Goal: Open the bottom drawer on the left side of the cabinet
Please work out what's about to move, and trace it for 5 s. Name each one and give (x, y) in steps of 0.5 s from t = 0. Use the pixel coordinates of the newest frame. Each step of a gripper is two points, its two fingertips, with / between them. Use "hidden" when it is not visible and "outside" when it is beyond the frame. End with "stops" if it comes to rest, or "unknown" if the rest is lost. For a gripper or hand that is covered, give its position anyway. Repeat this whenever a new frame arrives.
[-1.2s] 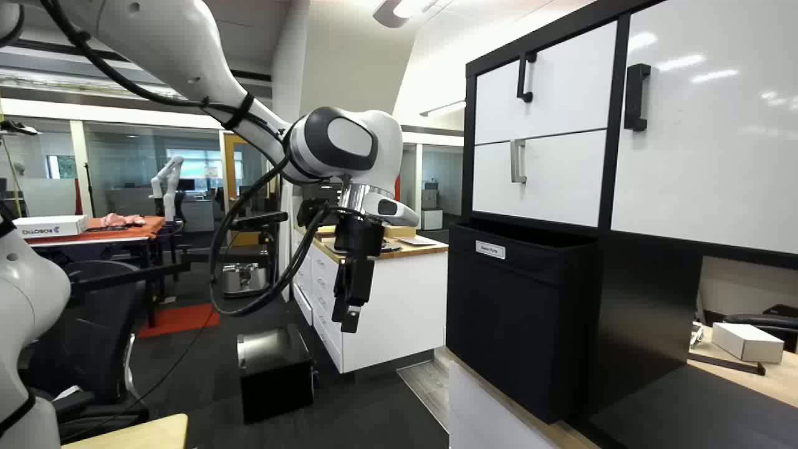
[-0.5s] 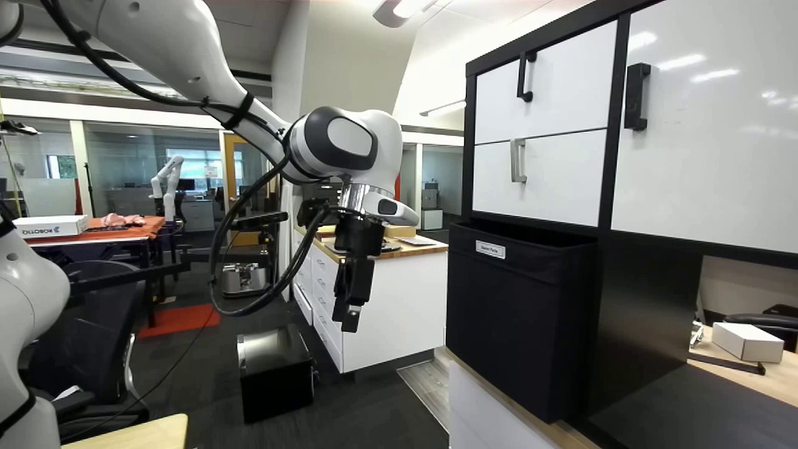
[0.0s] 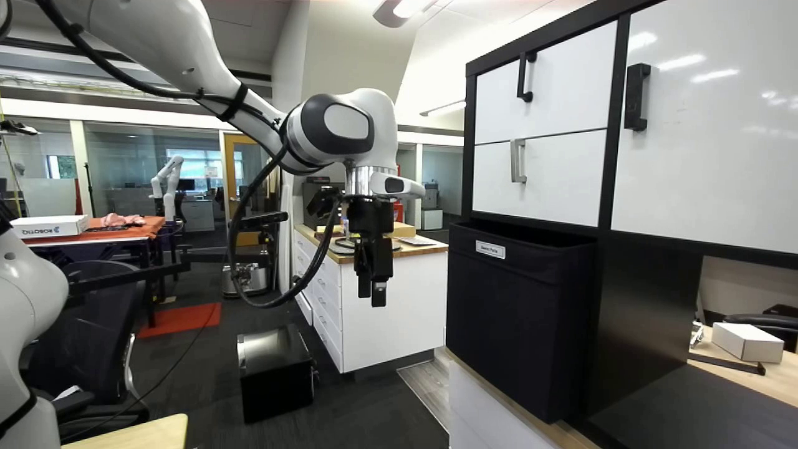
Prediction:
gripper: (379, 306)/(365, 298) (408, 247)/(391, 245) (439, 207)/(418, 209) (477, 187)/(449, 190) (496, 180)/(466, 184) (496, 180)/(466, 184) (503, 174)/(473, 178) (515, 165)/(484, 169) (525, 163)/(501, 167) (521, 164)/(512, 165) (519, 165)/(514, 165)

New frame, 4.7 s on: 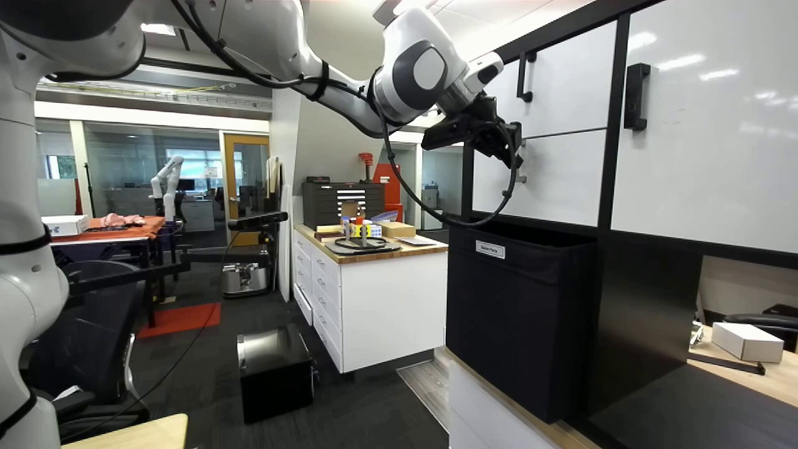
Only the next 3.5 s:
white drawer with silver handle: (537, 177) (537, 177) (532, 177) (522, 178) (512, 178) (500, 179) stops
gripper: (519, 165)/(514, 165) (518, 165)/(513, 165) (508, 164)/(503, 164) (489, 162)/(485, 163) (464, 162)/(461, 162) (441, 162)/(438, 162) (430, 162)/(427, 162) (429, 203)/(420, 198)

